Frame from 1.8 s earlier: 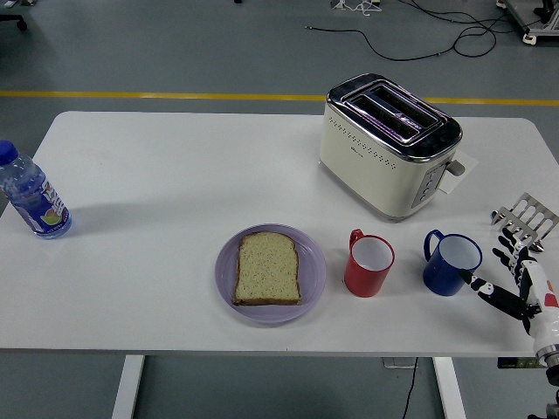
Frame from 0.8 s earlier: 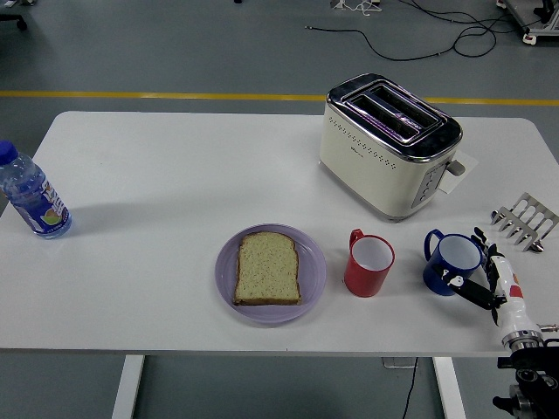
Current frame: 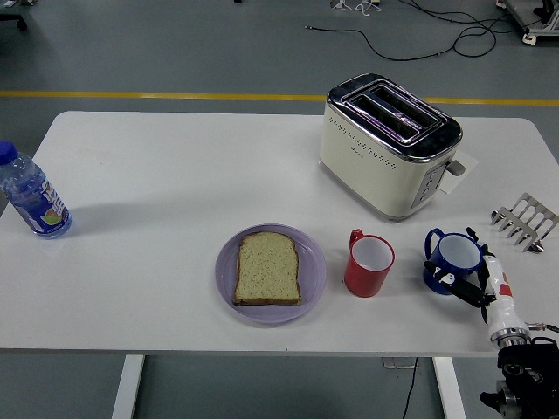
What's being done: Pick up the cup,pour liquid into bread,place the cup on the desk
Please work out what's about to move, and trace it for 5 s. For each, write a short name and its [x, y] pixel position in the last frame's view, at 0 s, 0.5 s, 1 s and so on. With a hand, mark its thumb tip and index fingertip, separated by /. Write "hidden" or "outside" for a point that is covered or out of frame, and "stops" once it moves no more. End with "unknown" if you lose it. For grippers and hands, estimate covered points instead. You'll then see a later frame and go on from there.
blue mug: [452, 263] [452, 262] [454, 262] [468, 253] [485, 233] [482, 200] [453, 180] [403, 171] [347, 170] [327, 176] [316, 179]
five-fingered robot hand: [426, 264]/[468, 230] [425, 262]/[465, 230] [428, 262]/[467, 236] [441, 254]/[481, 231] [457, 235]/[499, 212] [453, 203]/[495, 177] [424, 186]/[464, 154] [377, 182]/[409, 141] [328, 194]/[348, 145] [315, 203]/[321, 149] [315, 203]/[302, 153]

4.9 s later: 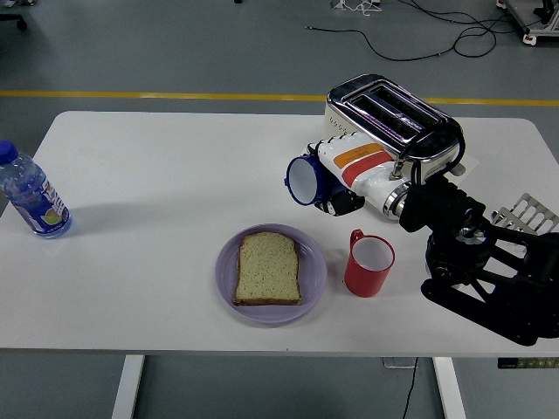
blue mug: [319, 179] [307, 176] [303, 172] [313, 167] [348, 150] [430, 142] [471, 169] [467, 208] [451, 236] [454, 251] [458, 257]
five-fingered robot hand: [315, 203]/[307, 152] [313, 197]/[288, 155] [310, 191]/[283, 154] [310, 191]/[298, 143] [325, 175]/[349, 122] [397, 153]/[443, 118] [436, 175]/[485, 150] [436, 213]/[482, 190] [423, 242]/[465, 216] [425, 256]/[466, 230] [430, 260]/[470, 236]

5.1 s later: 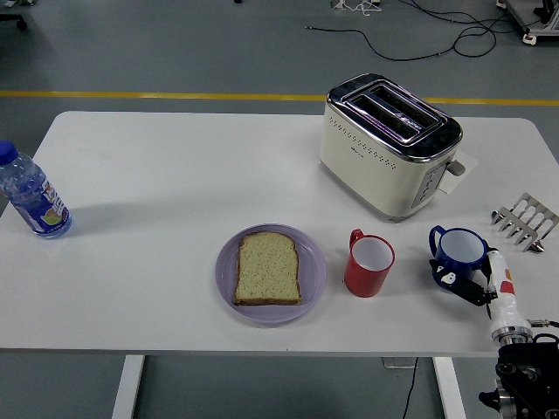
blue mug: [459, 258] [457, 260] [456, 258] [462, 260] [466, 267] [466, 273] stops
five-fingered robot hand: [431, 261]/[471, 237] [430, 264]/[470, 237] [430, 260]/[468, 223] [435, 259]/[475, 217] [439, 249]/[482, 203] [440, 234]/[487, 182] [459, 199]/[515, 148] [512, 180]/[525, 128] [529, 181]/[520, 142] [529, 184]/[520, 148] [529, 188]/[520, 153]

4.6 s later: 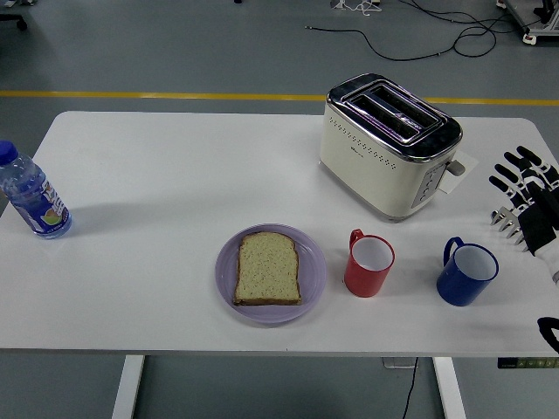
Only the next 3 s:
five-fingered robot hand: [529, 184]/[520, 148] [528, 189]/[520, 154] [530, 191]/[521, 156] [536, 195]/[528, 160] [546, 191]/[539, 160] [556, 191]/[549, 162] [557, 203]/[557, 170]

